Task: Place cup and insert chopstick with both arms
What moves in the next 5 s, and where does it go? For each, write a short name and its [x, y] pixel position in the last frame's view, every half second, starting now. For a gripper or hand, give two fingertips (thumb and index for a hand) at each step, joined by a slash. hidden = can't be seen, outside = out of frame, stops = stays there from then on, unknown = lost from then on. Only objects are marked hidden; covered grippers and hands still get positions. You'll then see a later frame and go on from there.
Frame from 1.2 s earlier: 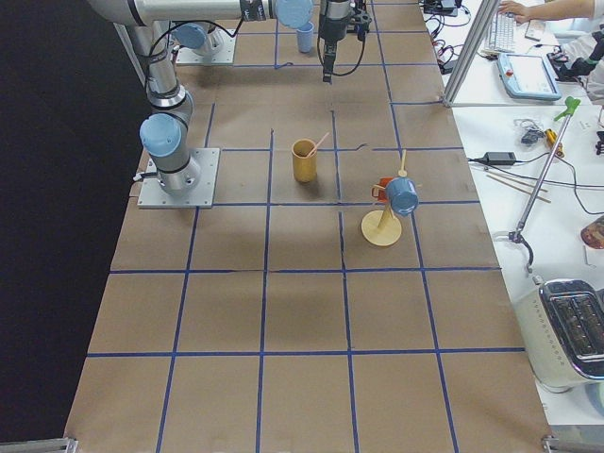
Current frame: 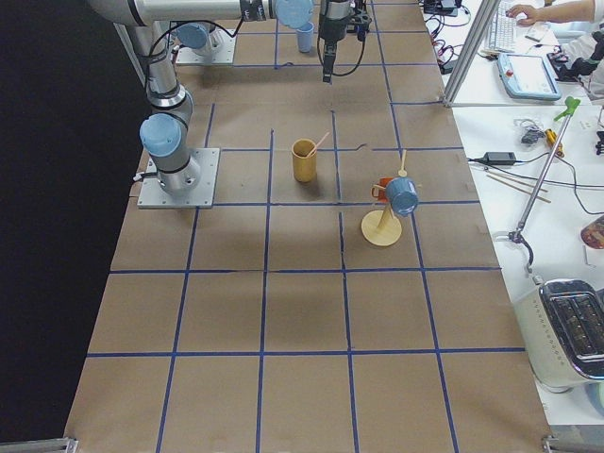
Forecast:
light blue cup: [305, 38] hidden hidden hidden [305, 38] hidden hidden hidden [331, 85] [332, 87] [332, 91]
pink chopstick: [313, 152] [313, 152] [313, 152] [313, 152] [313, 152] [314, 142] [314, 132] [314, 121] [311, 108] [310, 101] [311, 99]
right gripper: [327, 82]/[327, 78] [330, 104]/[330, 99] [332, 125]/[332, 121] [330, 140]/[330, 135] [325, 150]/[325, 146] [327, 135]/[327, 131] [329, 117]/[329, 115] [331, 101]/[331, 99] [331, 88]/[331, 86] [331, 81]/[331, 79] [332, 79]/[332, 77]
left gripper: outside outside outside outside [307, 32]/[309, 32] outside outside outside [334, 80]/[337, 80] [335, 82]/[338, 82] [336, 86]/[339, 85]

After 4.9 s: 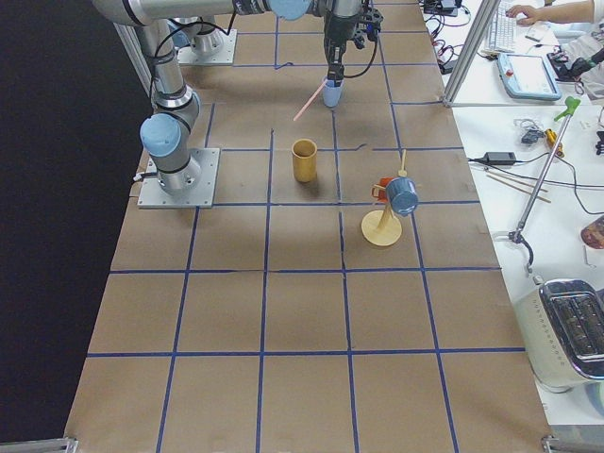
pink chopstick: [311, 100] [316, 92] [321, 84] [328, 73] [334, 63] [338, 63] [340, 70] [342, 78] stops
right gripper: [331, 80]/[331, 78] [335, 72]/[335, 71] [340, 64]/[340, 62] [346, 53]/[346, 51] [352, 42]/[352, 40] [354, 42]/[354, 40] [354, 50]/[354, 47] [354, 58]/[354, 54] [351, 63]/[351, 59] [347, 66]/[347, 62] [340, 71]/[340, 67]
human hand: [517, 23]/[506, 15] [517, 23]/[506, 15] [520, 22]/[509, 15] [530, 20]/[521, 14] [541, 18]/[533, 14] [545, 17]/[538, 14] stops

